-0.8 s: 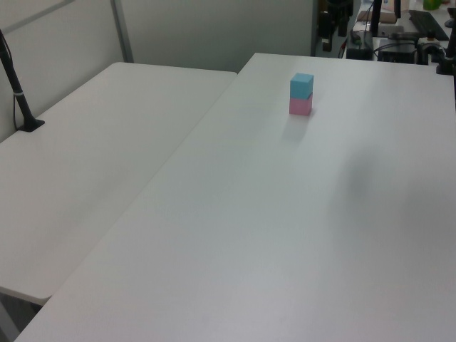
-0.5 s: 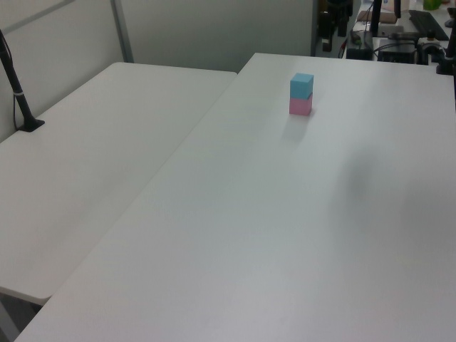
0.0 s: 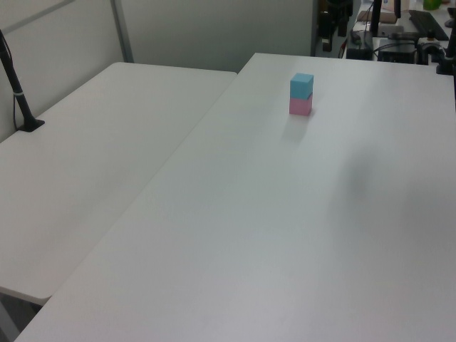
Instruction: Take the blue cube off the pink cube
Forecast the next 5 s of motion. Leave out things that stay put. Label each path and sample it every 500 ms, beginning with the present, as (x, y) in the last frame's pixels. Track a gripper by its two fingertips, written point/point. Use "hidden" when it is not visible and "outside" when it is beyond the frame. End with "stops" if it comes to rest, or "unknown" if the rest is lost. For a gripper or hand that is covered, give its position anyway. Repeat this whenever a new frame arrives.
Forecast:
blue cube: (301, 86) (301, 86) (301, 86) (301, 86) (301, 86) (301, 87) (300, 85) (293, 87) (275, 129) (273, 157) (274, 159)
gripper: (342, 37)/(328, 51) (342, 37)/(328, 51) (340, 33)/(330, 45) (321, 60)/(310, 74) (316, 71)/(305, 84) (308, 79)/(297, 92) (303, 82)/(295, 90) (297, 77)/(290, 85) (275, 129)/(270, 139) (274, 141)/(266, 157) (299, 89)/(290, 104)

